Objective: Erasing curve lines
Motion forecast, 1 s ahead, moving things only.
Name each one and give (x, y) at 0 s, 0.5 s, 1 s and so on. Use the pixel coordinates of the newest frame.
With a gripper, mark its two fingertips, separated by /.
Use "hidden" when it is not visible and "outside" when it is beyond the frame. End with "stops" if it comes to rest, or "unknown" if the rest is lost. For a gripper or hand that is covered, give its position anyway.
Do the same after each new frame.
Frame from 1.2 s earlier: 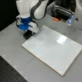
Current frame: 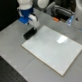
gripper: (28, 25)/(34, 29) (33, 24)/(39, 29) (41, 28)/(48, 33)

